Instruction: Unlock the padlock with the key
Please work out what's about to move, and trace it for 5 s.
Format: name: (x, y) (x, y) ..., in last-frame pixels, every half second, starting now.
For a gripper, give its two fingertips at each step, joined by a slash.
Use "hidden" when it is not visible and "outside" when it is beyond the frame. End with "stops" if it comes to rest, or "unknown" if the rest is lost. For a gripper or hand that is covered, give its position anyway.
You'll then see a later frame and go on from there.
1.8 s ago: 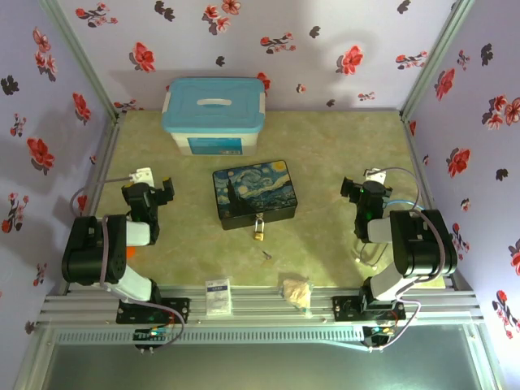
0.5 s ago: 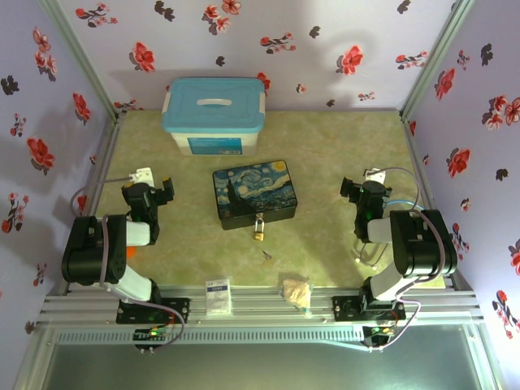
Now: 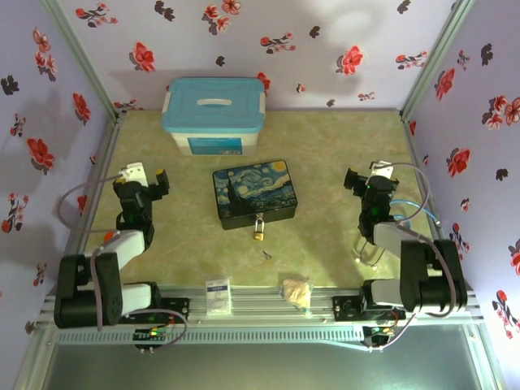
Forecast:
small metal key: (266, 255) (266, 255) (266, 255) hidden hidden hidden hidden (267, 251) (267, 243) (266, 238) (266, 234)
robot's left gripper: (128, 177)/(158, 171) (147, 169)/(170, 163) (196, 197)/(217, 194) (212, 230)/(230, 228) (213, 229)/(231, 225) (213, 229)/(230, 225) (212, 230)/(229, 226) (222, 226)/(235, 222) (236, 228)/(247, 224) (255, 225)/(263, 222) (254, 226)/(265, 221)
robot's right gripper: (356, 170)/(385, 177) (351, 163)/(373, 175) (289, 211)/(309, 211) (266, 247)/(278, 243) (267, 255)/(277, 252) (267, 257)/(276, 254) (271, 258)/(274, 257) (274, 254)/(274, 254) (268, 243)/(268, 243) (265, 234)/(265, 234) (267, 233)/(267, 233)

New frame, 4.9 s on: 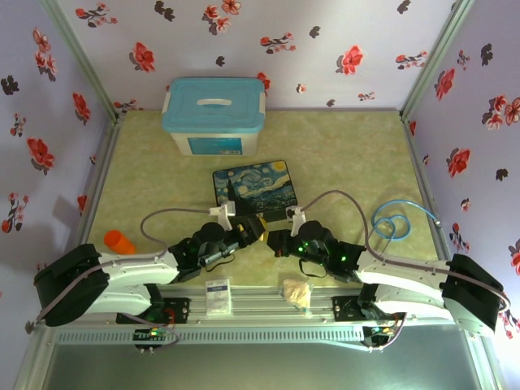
small metal key: (266, 234) hidden hidden hidden hidden hidden (255, 233) hidden hidden hidden hidden
robot's left gripper: (257, 226)/(265, 222) (254, 232)/(262, 219) (252, 224)/(253, 209) (250, 222)/(250, 212) (251, 222)/(251, 215) (247, 217)/(247, 216) (241, 221)/(243, 213) (252, 228)/(256, 212) (255, 221)/(254, 207) (253, 221)/(252, 211) (250, 218)/(250, 214)
robot's right gripper: (267, 234)/(267, 234) (261, 227)/(261, 227) (250, 217)/(250, 217) (241, 224)/(241, 224) (245, 228)/(245, 228) (252, 232)/(252, 232) (259, 232)/(259, 232) (251, 227)/(251, 227) (241, 227)/(241, 227) (244, 228)/(244, 228) (248, 229)/(248, 229)

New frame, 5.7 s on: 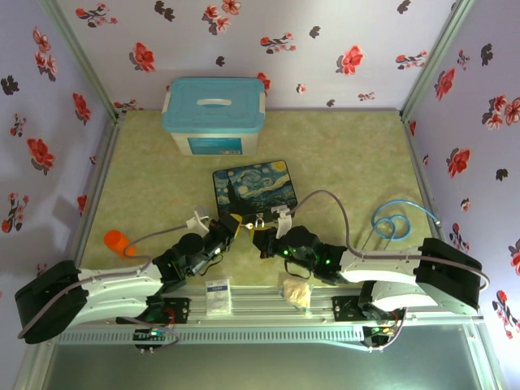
small metal key: (246, 226) (249, 227) hidden hidden hidden (240, 227) (241, 227) (244, 222) (255, 214) hidden hidden
robot's left gripper: (241, 218)/(241, 216) (239, 224)/(243, 212) (251, 228)/(254, 211) (256, 224)/(256, 213) (255, 222)/(255, 214) (246, 222)/(247, 215) (239, 218)/(240, 214) (238, 219)/(238, 219) (252, 199)/(252, 199) (261, 201)/(261, 201) (264, 202)/(264, 202)
robot's right gripper: (253, 231)/(253, 231) (252, 231)/(252, 231) (244, 231)/(244, 231) (242, 231)/(242, 231) (244, 231)/(244, 231) (239, 232)/(239, 232) (241, 232)/(241, 232) (241, 234)/(249, 231) (258, 221)/(266, 214) (255, 219)/(257, 214) (258, 216)/(259, 215)

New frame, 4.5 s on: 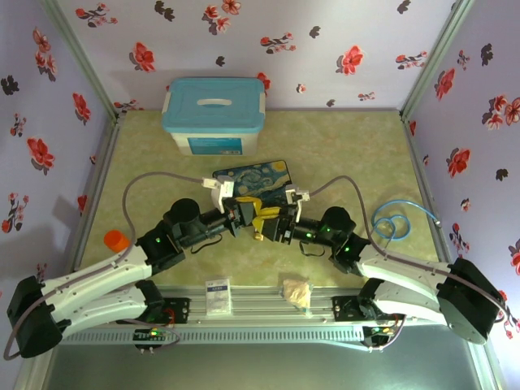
small metal key: hidden hidden hidden hidden (287, 218) (288, 219) (289, 219) hidden hidden (274, 248) (271, 242)
robot's left gripper: (261, 201)/(261, 201) (263, 202)/(263, 202) (253, 200)/(265, 206) (238, 211)/(255, 210) (242, 232)/(261, 231) (250, 235)/(262, 235) (259, 233)/(266, 233) (265, 232)/(268, 232) (263, 233)/(265, 233) stops
robot's right gripper: (255, 220)/(257, 214) (258, 216)/(259, 215) (261, 216)/(261, 216) (277, 221)/(277, 221) (293, 224)/(293, 224) (294, 225)/(294, 225) (294, 226)/(294, 226) (293, 231)/(293, 231) (285, 238)/(285, 238) (278, 251)/(278, 251) (274, 248)/(274, 248)

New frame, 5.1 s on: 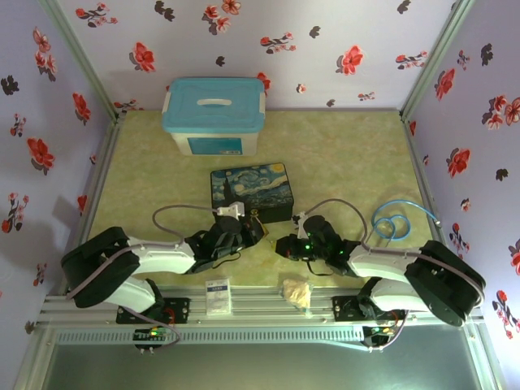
small metal key: (271, 241) (268, 237) (267, 235) (267, 234) (268, 234) (268, 233) (270, 232) (270, 230) stops
brass padlock: (261, 227) (260, 225) (260, 222) (260, 222) (260, 222) (260, 222) (260, 221) stops
robot's left gripper: (262, 228)/(264, 228) (261, 228)/(263, 227) (261, 224)/(262, 223) (261, 224)/(263, 223) (261, 224)/(262, 223) (262, 223)/(263, 223) (261, 224)/(262, 223) (262, 221)/(263, 220) stops
robot's right gripper: (274, 247)/(274, 247) (273, 244)/(273, 244) (271, 240)/(271, 240) (273, 239)/(273, 239) (272, 240)/(272, 240) (271, 241)/(271, 241) (274, 238)/(274, 238) (276, 235)/(276, 235) stops

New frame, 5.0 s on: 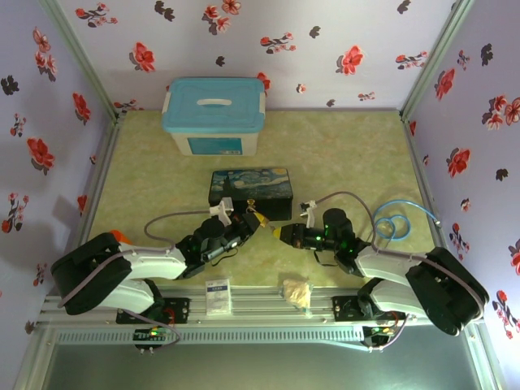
small metal key: (271, 227) (271, 228) (271, 230) (272, 232) (270, 234) (269, 236) (268, 236) (268, 236) (266, 241) (263, 244) (261, 246)
brass padlock: (260, 217) (261, 219) (263, 221) (263, 222) (262, 224) (261, 225) (262, 225) (262, 226) (261, 230) (259, 233) (258, 233)
robot's left gripper: (262, 218)/(262, 217) (263, 221)/(264, 220) (265, 223)/(266, 222) (265, 222)/(266, 221) (262, 227)/(263, 226) (262, 227)/(263, 226) (263, 228)/(264, 227) (263, 228)/(264, 227) (262, 234)/(266, 231) (261, 236)/(263, 235) (258, 236)/(261, 235)
robot's right gripper: (275, 232)/(275, 232) (275, 233)/(275, 233) (274, 233)/(274, 233) (272, 232)/(272, 232) (276, 229)/(282, 229) (270, 242)/(278, 238) (265, 239)/(270, 236) (266, 238)/(267, 237) (263, 246)/(263, 245) (260, 249)/(268, 245) (277, 232)/(289, 229)

